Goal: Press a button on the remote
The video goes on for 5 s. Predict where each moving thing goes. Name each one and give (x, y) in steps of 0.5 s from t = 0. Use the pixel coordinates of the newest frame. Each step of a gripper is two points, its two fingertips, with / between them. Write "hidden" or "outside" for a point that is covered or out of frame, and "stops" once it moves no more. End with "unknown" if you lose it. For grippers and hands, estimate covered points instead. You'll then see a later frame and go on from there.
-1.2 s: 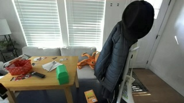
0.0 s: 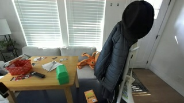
gripper: (7, 96)/outside (24, 84)/(16, 81) (36, 77)/(33, 76) (39, 74)/(39, 74) (42, 74)/(42, 74) stops

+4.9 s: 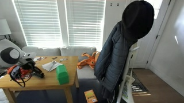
gripper: (43, 75)/(43, 75) (43, 75)/(43, 75) (42, 75)/(42, 75) (41, 75)/(41, 75) (39, 75)/(39, 75) (39, 75)/(39, 75) (39, 73)/(39, 73) (33, 72)/(32, 72) (26, 70)/(19, 68) (26, 69)/(16, 66) (26, 69)/(16, 66)

